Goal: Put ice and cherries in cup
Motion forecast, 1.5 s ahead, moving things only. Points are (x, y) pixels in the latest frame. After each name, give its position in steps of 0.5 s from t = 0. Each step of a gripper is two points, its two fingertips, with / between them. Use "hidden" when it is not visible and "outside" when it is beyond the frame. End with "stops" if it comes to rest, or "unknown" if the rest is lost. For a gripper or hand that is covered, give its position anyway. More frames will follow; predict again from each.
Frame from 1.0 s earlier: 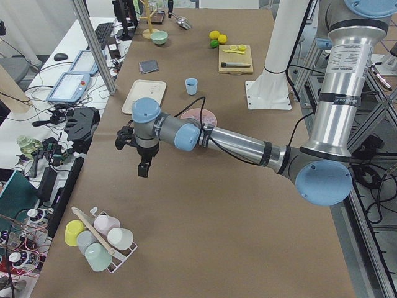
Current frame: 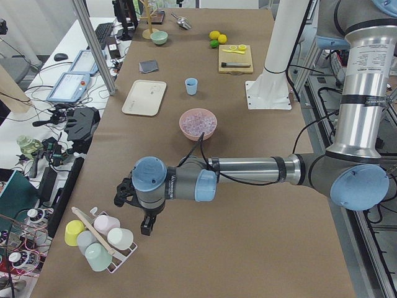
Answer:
robot's left gripper: (153, 231)/(161, 207) (145, 228)/(153, 203) (136, 232)/(147, 208) (136, 236)/(146, 211)

